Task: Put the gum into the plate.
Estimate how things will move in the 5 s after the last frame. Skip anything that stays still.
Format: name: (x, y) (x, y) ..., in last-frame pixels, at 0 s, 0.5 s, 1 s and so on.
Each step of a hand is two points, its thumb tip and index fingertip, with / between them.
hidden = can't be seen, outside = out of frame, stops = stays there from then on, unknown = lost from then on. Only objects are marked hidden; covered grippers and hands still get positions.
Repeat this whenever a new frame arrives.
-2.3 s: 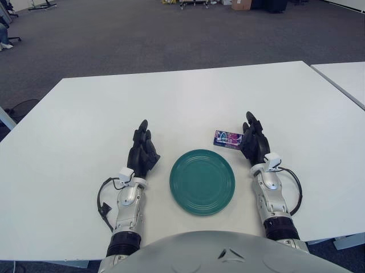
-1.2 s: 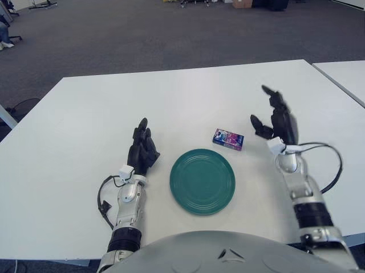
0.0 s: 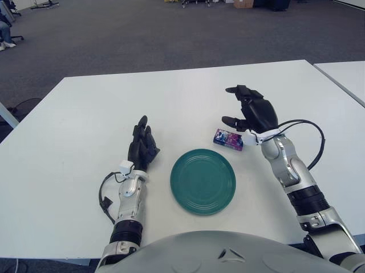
purple and blue gum pack: (228, 140) (228, 140) (228, 139) (228, 137) (228, 134) (229, 134) (230, 134) stops
left robot hand: (148, 127)/(145, 117) (149, 127)/(146, 117) (150, 127)/(147, 117) (151, 127)/(149, 117) (152, 126)/(151, 117) (154, 128)/(152, 118) (154, 129)/(152, 120) (155, 129)/(152, 119) (156, 128)/(153, 119) stops
right robot hand: (223, 119)/(226, 90) (220, 127)/(223, 100) (218, 135)/(220, 110) (217, 136)/(219, 112) (220, 134)/(221, 110) (231, 146)/(229, 119) (246, 163)/(238, 132) (252, 165)/(239, 131) (251, 161)/(238, 130) (249, 155)/(238, 125) (246, 149)/(236, 118)

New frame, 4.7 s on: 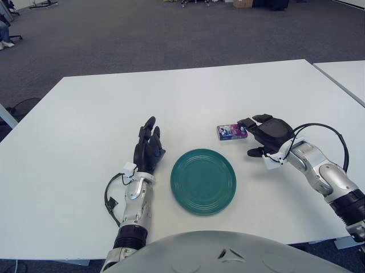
purple and blue gum pack: (232, 132) (232, 132) (232, 132) (232, 132) (232, 132) (232, 131) (233, 128) (237, 128) (244, 130) (251, 132) (237, 111)
left robot hand: (157, 127)/(153, 117) (158, 126)/(154, 117) (159, 126)/(156, 117) (159, 126)/(155, 117) (158, 127)/(155, 118) (158, 128)/(155, 118) (158, 129)/(155, 120) (156, 132)/(153, 122) (154, 135)/(149, 125) (151, 138)/(146, 129) (149, 136)/(144, 127)
right robot hand: (248, 152)/(238, 122) (244, 146)/(235, 116) (241, 140)/(232, 109) (238, 141)/(229, 112) (235, 144)/(227, 117) (231, 142)/(225, 118) (226, 138)/(223, 117) (229, 137)/(227, 118) (236, 139)/(235, 119) (242, 140)/(242, 121) (233, 122)/(231, 101)

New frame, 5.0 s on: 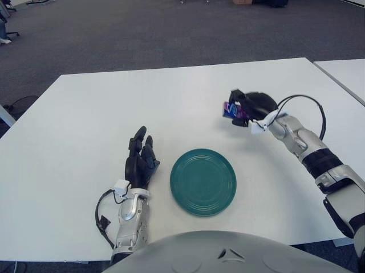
purple and blue gum pack: (237, 111) (208, 117) (201, 157) (202, 189) stops
left robot hand: (149, 136)/(144, 127) (143, 137)/(138, 128) (139, 138)/(135, 129) (139, 138)/(135, 129) (140, 138)/(137, 129) (141, 138)/(138, 128) (143, 137)/(139, 127) (144, 136)/(140, 126) (145, 134)/(142, 125) stops
right robot hand: (233, 122)/(231, 101) (206, 131)/(198, 105) (206, 157)/(192, 138) (211, 183)/(188, 164) (209, 188)/(185, 169) (200, 182)/(184, 162) (197, 168)/(191, 148) (206, 131)/(206, 111) (221, 114)/(217, 93) (227, 127)/(223, 101) (231, 130)/(229, 103)

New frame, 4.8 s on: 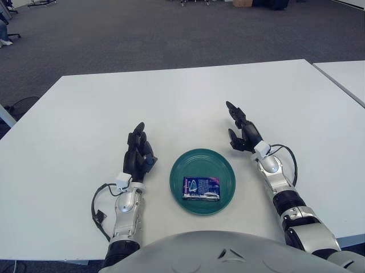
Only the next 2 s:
left robot hand: (144, 133)/(142, 123) (144, 133)/(142, 123) (143, 134)/(142, 124) (143, 137)/(142, 127) (147, 141)/(146, 132)
right robot hand: (229, 130)/(227, 102) (233, 130)/(231, 104) (237, 128)/(236, 106) (240, 121)/(243, 110) (239, 131)/(243, 120)

